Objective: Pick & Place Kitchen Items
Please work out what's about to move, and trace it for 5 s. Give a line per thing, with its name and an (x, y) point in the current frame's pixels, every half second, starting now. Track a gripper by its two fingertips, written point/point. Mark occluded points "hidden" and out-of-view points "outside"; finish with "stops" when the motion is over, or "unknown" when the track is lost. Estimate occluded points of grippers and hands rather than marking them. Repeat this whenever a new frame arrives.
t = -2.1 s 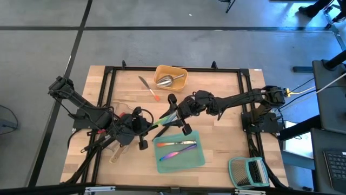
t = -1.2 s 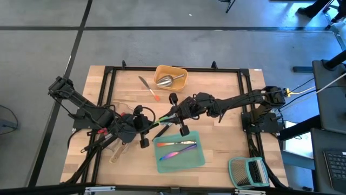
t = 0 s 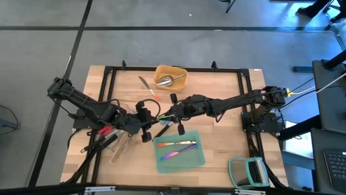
light green utensil: (150, 122) (142, 122) (138, 122) (133, 121) (133, 123) (133, 125) (133, 127) (132, 128) (134, 132) (133, 133) hidden
robot's left gripper: (159, 120)/(159, 121) (152, 116)/(153, 117) (147, 116)/(147, 117) (137, 109)/(138, 109) (138, 111)/(139, 111) (141, 114)/(142, 115) (140, 116)/(141, 117) (139, 117)/(139, 117) (139, 120)/(140, 121) (138, 125)/(138, 125) (136, 128)/(136, 129)
robot's right gripper: (159, 120)/(159, 119) (162, 125)/(160, 117) (168, 129)/(166, 119) stops

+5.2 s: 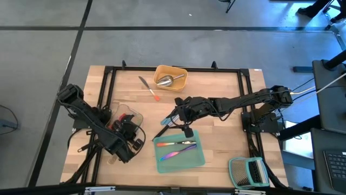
robot's left gripper: (135, 130)/(136, 131) (134, 133)/(134, 134) (133, 134)/(134, 134) (133, 131)/(136, 134) (133, 127)/(135, 128) (133, 128)/(133, 128) (139, 118)/(139, 119) (141, 114)/(141, 114) (147, 114)/(147, 115) (146, 109)/(146, 109) (167, 121)/(167, 121)
robot's right gripper: (169, 128)/(166, 118) (169, 128)/(166, 118) (169, 128)/(166, 118) (169, 128)/(166, 118) (169, 128)/(166, 118) (169, 128)/(166, 118) (170, 128)/(167, 119) (177, 136)/(174, 127) (181, 149)/(178, 140) (181, 155)/(178, 145) (185, 149)/(183, 139)

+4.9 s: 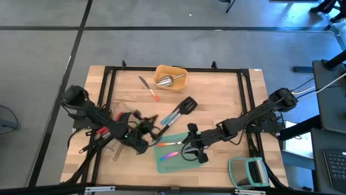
robot's left gripper: (158, 114)/(158, 114) (180, 112)/(180, 112) (176, 93)/(176, 93) (172, 95)/(172, 95) (173, 91)/(173, 91) (172, 93)/(172, 93) (171, 94)/(171, 94) (169, 96)/(169, 96) (171, 99)/(171, 99) stops
robot's right gripper: (184, 153)/(182, 143) (192, 134)/(191, 124) (194, 114)/(193, 105) (188, 104)/(188, 95) (187, 100)/(188, 92) (186, 99)/(187, 91) (181, 100)/(182, 93) (179, 108)/(178, 100) (180, 108)/(179, 101) (188, 96)/(191, 89) (186, 98)/(188, 91)

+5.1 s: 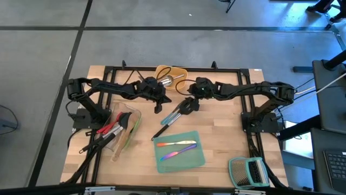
orange-handled knife: (149, 88) (149, 88) (149, 88) (151, 88) (154, 95) (155, 97) stops
robot's left gripper: (172, 101)/(172, 101) (159, 87)/(159, 87) (148, 81)/(148, 81) (149, 86)/(149, 86) (153, 92)/(153, 92) (159, 92)/(159, 92) (156, 98)/(156, 98) (160, 98)/(160, 100) (161, 99)/(160, 103) (163, 100)/(162, 104) (166, 102)/(165, 106)
robot's right gripper: (185, 98)/(187, 91) (183, 96)/(185, 88) (182, 97)/(184, 90) (181, 98)/(183, 91) (181, 96)/(184, 89) (181, 99)/(183, 91) stops

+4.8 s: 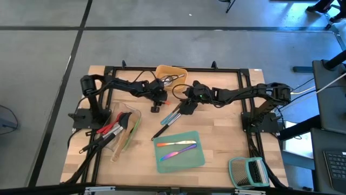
robot's left gripper: (166, 101)/(165, 104) (165, 103)/(165, 105) (166, 101)/(166, 101) (161, 95)/(161, 95) (164, 102)/(164, 102) (168, 106)/(168, 106) (169, 106)/(169, 107) (169, 106)/(169, 107) (164, 107)/(164, 107) (153, 103)/(153, 103) (149, 95)/(149, 95)
robot's right gripper: (180, 100)/(183, 93) (180, 100)/(183, 93) (180, 102)/(182, 95) (174, 103)/(177, 96) (176, 104)/(178, 97) (178, 109)/(180, 101) (180, 109)/(181, 101) (179, 110)/(181, 102) (179, 111)/(181, 103) (177, 110)/(179, 102) (177, 111)/(178, 103)

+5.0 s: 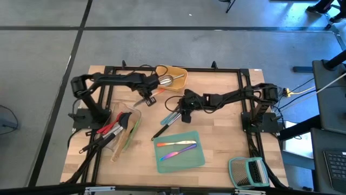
orange-handled knife: (149, 97) (149, 97) (149, 97) (150, 98) (152, 101) (155, 105) (162, 112) (166, 114) (168, 116) stops
green tray: (179, 152) (179, 152) (179, 152) (179, 152) (179, 152) (179, 152) (179, 152) (179, 152) (179, 154) (179, 157) (179, 160)
orange-handled knife: (176, 144) (176, 144) (176, 144) (176, 144) (176, 144) (176, 144) (176, 144) (176, 144) (177, 145) (179, 148) (180, 150)
iridescent purple knife: (178, 152) (178, 152) (178, 152) (178, 152) (178, 152) (178, 152) (178, 152) (178, 152) (178, 154) (179, 157) (179, 159)
robot's left gripper: (149, 95)/(149, 95) (151, 94)/(151, 94) (151, 94)/(151, 94) (150, 94)/(150, 94) (150, 98)/(151, 99) (155, 104)/(155, 104) (164, 112)/(164, 112) (167, 117)/(167, 117) (170, 122)/(170, 122) (172, 132)/(172, 132) (172, 143)/(172, 143)
robot's right gripper: (177, 111)/(178, 103) (177, 112)/(178, 104) (178, 112)/(179, 104) (178, 113)/(179, 106) (178, 114)/(179, 106) (178, 114)/(179, 106) (178, 114)/(179, 106) (178, 114)/(179, 107) (180, 122)/(180, 114) (183, 133)/(183, 125) (186, 145)/(185, 136)

